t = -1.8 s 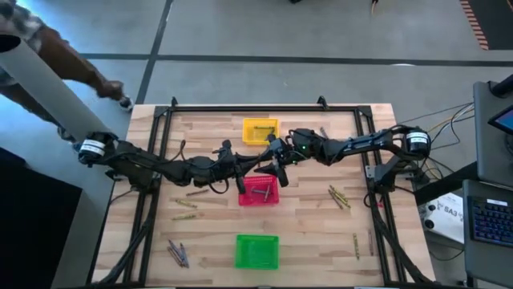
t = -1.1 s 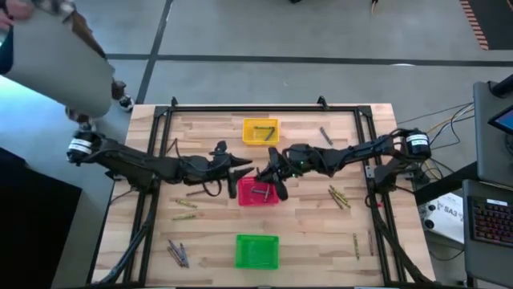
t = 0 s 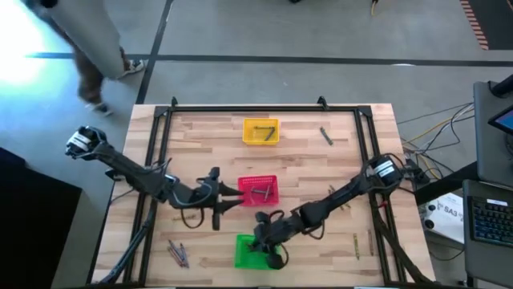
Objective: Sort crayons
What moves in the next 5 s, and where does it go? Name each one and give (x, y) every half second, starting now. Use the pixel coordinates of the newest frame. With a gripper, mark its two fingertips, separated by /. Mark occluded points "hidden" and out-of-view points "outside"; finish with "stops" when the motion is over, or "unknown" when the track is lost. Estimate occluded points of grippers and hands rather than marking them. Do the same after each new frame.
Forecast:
green basket: (256, 251) (255, 233) (255, 233) (255, 233) (255, 233) (255, 233) (253, 235) (250, 239) (255, 248) stops
red-brown crayon: (250, 246) (258, 227) (259, 222) (259, 222) (259, 222) (259, 222) (252, 233) (243, 245) (250, 256) (252, 260) (252, 261)
robot's left gripper: (244, 194)/(245, 200) (237, 198)/(238, 203) (235, 190)/(236, 195) (228, 179)/(230, 184) (233, 183)/(234, 188) (237, 187)/(238, 192) (237, 193)/(238, 198) (222, 213)/(222, 217) (234, 252)/(232, 256) (232, 247)/(231, 252) (237, 214)/(236, 219)
robot's right gripper: (249, 249)/(249, 247) (256, 242)/(256, 233) (258, 238)/(258, 228) (266, 201)/(267, 193) (292, 175)/(295, 169) (271, 217)/(271, 212) (258, 223)/(258, 220) (267, 214)/(267, 212) (278, 210)/(278, 208) (291, 194)/(291, 192) (312, 152)/(316, 148)

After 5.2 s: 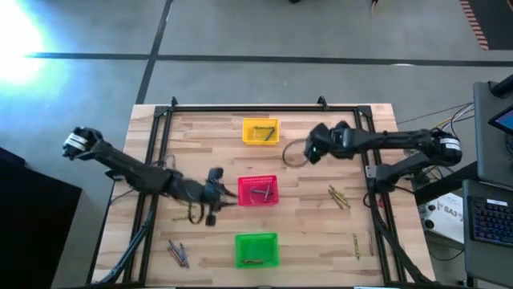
blue crayon: hidden (327, 136) hidden (277, 164) hidden hidden hidden hidden hidden hidden hidden
yellow-green crayon: hidden (325, 136) hidden hidden hidden hidden hidden hidden (260, 246) (259, 258) (258, 258)
robot's left gripper: (239, 196)/(239, 201) (230, 163)/(231, 167) (230, 159)/(231, 163) (231, 159)/(232, 163) (231, 159)/(233, 163) (231, 160)/(232, 164) (230, 160)/(232, 164) (230, 163)/(232, 166) (230, 165)/(232, 169) (226, 167)/(228, 171) (233, 172)/(234, 175)
robot's right gripper: (318, 140)/(323, 136) (322, 133)/(326, 131) (328, 135)/(331, 133) (322, 134)/(325, 132) (315, 139)/(318, 137) (314, 142)/(315, 142) (295, 173)/(295, 173) (271, 217)/(271, 217) (261, 243)/(261, 239) (263, 235)/(263, 224) (271, 231)/(272, 220)

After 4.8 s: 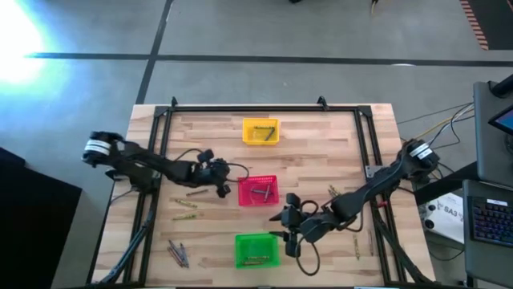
robot's left gripper: (227, 168)/(229, 172) (230, 175)/(231, 179) (227, 173)/(228, 177) (235, 176)/(236, 179) (236, 173)/(238, 180) (239, 176)/(240, 180) (234, 169)/(234, 169) (230, 175)/(230, 175) (249, 192)/(249, 192) (249, 229)/(249, 229) (250, 241)/(249, 241)
robot's right gripper: (270, 231)/(270, 221) (274, 232)/(275, 221) (273, 233)/(273, 223) (275, 232)/(275, 221) (277, 233)/(277, 222) (277, 233)/(277, 222) (278, 232)/(278, 223) (279, 231)/(279, 222) (280, 218)/(282, 209) (297, 210)/(300, 201) (303, 208)/(306, 199)

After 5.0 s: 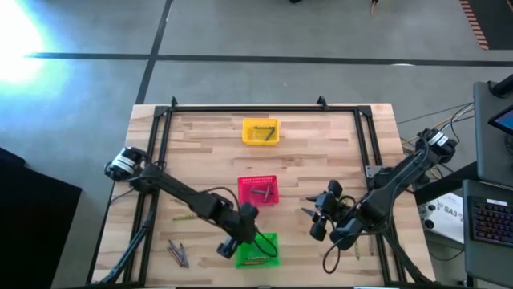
yellow crayon: (356, 246) (356, 246) (356, 246) (356, 246) (356, 246) (356, 246) hidden hidden (340, 247) stops
robot's left gripper: (250, 241)/(249, 241) (258, 239)/(255, 243) (256, 236)/(252, 243) (258, 220)/(254, 226) (251, 209)/(249, 215) stops
robot's right gripper: (303, 208)/(306, 199) (321, 209)/(325, 201) (353, 224)/(358, 218) (364, 226)/(370, 220) (366, 234)/(373, 229) (365, 237)/(372, 232) (360, 242)/(366, 237) (364, 251)/(370, 246) (368, 251)/(375, 246) (370, 249)/(377, 244) (356, 250)/(361, 244)

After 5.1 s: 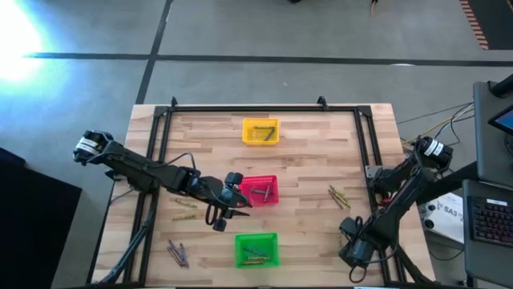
robot's left gripper: (252, 207)/(250, 214) (251, 207)/(249, 213) (251, 206)/(249, 212) (251, 206)/(249, 212) (251, 206)/(249, 212) (251, 206)/(249, 212) (252, 198)/(251, 205) (247, 180)/(246, 186) (247, 165)/(246, 171) (247, 168)/(247, 175) (235, 196)/(235, 202)
robot's right gripper: (355, 251)/(360, 245) (351, 249)/(357, 243) (349, 247)/(355, 242) (348, 247)/(354, 241) (348, 246)/(355, 239) (349, 240)/(349, 240) (339, 209)/(339, 209) (317, 190)/(317, 190) (278, 193)/(279, 192) (265, 217)/(265, 216) (257, 241)/(257, 241)

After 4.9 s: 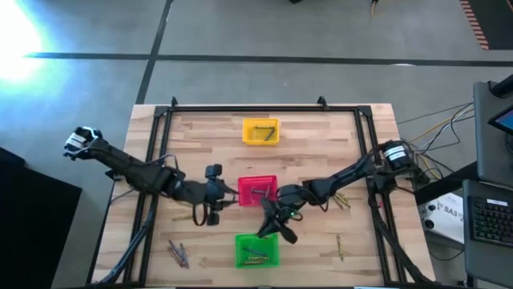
green crayon: (338, 193) (338, 193) (338, 193) hidden hidden hidden hidden (301, 190) (287, 207) (263, 244) (258, 250)
robot's left gripper: (238, 194)/(238, 200) (224, 196)/(225, 202) (225, 204)/(227, 209) (228, 199)/(231, 205) stops
robot's right gripper: (259, 237)/(259, 237) (257, 250)/(254, 243) (290, 214)/(291, 206) (328, 187)/(331, 183) (334, 188)/(336, 186) (334, 190)/(336, 188) (334, 188)/(334, 188) (306, 186)/(306, 186) (287, 206)/(287, 206) (261, 252)/(261, 252) (261, 249)/(260, 241)

